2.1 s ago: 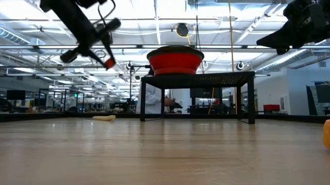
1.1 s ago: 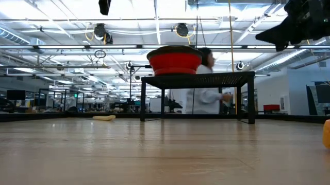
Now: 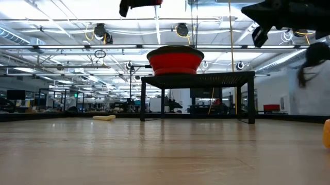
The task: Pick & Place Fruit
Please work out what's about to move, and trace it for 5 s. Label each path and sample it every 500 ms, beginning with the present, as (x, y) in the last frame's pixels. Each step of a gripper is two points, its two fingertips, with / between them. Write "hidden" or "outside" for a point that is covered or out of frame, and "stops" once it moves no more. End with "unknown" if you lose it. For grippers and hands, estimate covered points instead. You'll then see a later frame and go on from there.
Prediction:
red-orange toy pear: (158, 0) (170, 5) (174, 10) (172, 16) (169, 15) (171, 18) (173, 24) (178, 27) (182, 30) (184, 32) (185, 34)
robot's left gripper: (162, 0)/outside (177, 10)/(180, 4) (182, 17)/(185, 12) (173, 24)/(175, 19) (170, 25)/(173, 19) (172, 22)/(174, 16) (174, 34)/(177, 28) (177, 33)/(180, 27) (183, 39)/(186, 33) (186, 40)/(189, 35) (186, 41)/(190, 37)
robot's right gripper: (241, 11)/(241, 11) (234, 3)/(231, 8) outside/(226, 12) outside/(211, 3) outside/(194, 13) (180, 4)/(180, 21) (180, 20)/(183, 37) (180, 22)/(183, 39) (180, 24)/(183, 39) (180, 27)/(184, 42) (182, 30)/(185, 46)

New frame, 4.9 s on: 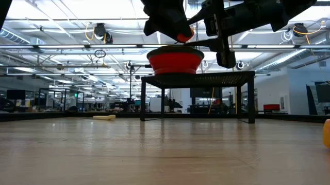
red-orange toy pear: (185, 34) (185, 35) (186, 38) (188, 42) (190, 44) (196, 30) (205, 19) (209, 22) (207, 21) (204, 14) (197, 23)
robot's left gripper: (186, 42)/(190, 37) (185, 41)/(189, 36) (185, 42)/(189, 37) (184, 42)/(190, 34) (153, 50)/(160, 39) (147, 46)/(155, 40) (153, 57)/(162, 49) (142, 57)/(151, 45) (130, 55)/(137, 41) (119, 50)/(123, 34) (115, 48)/(118, 32)
robot's right gripper: (182, 31)/(185, 46) (182, 33)/(185, 45) (183, 35)/(185, 43) (184, 38)/(186, 46) (185, 41)/(187, 49) (193, 26)/(194, 35) (202, 12)/(203, 20) (207, 18)/(207, 24) (205, 14)/(205, 18) (202, 8)/(202, 10) (195, 19)/(195, 21)

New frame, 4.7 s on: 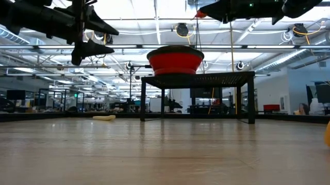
red-orange toy pear: (202, 13) (193, 29) (188, 43) (188, 48) hidden hidden hidden hidden hidden hidden hidden
robot's left gripper: (116, 50)/(119, 33) (115, 49)/(118, 34) (115, 51)/(118, 36) (116, 49)/(119, 34) (118, 47)/(121, 31) (118, 47)/(121, 31) (118, 46)/(121, 31) (118, 45)/(121, 30) (106, 40)/(106, 27) (92, 38)/(89, 25) (86, 26)/(78, 12)
robot's right gripper: (200, 9)/(200, 11) (192, 29)/(192, 31) (183, 40)/(185, 43) (185, 50)/(187, 53) (184, 51)/(186, 54) (184, 50)/(186, 54) (186, 36)/(187, 41) (205, 9)/(205, 9) outside outside outside

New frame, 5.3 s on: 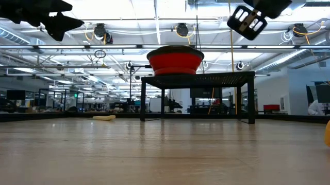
robot's left gripper: (84, 23)/(73, 9) (87, 30)/(77, 17) (93, 38)/(85, 26) (92, 48)/(85, 36) stops
robot's right gripper: (261, 7)/(261, 7) (265, 24)/(265, 24) (272, 33)/(272, 34) (312, 12)/(312, 13) outside outside outside outside outside outside outside/(321, 102)

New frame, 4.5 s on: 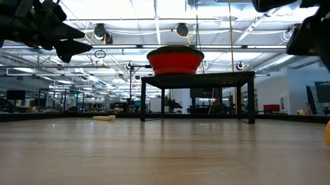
robot's right gripper: outside outside/(321, 102) outside outside outside outside/(326, 60) outside outside outside outside outside

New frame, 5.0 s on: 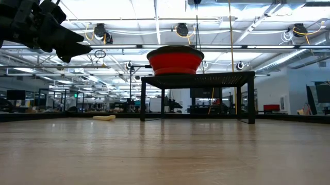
robot's right gripper: outside outside outside outside (181, 27)/(182, 31) (184, 46)/(185, 47) (184, 47)/(184, 48) (184, 47)/(184, 49) (193, 15)/(193, 16) outside outside

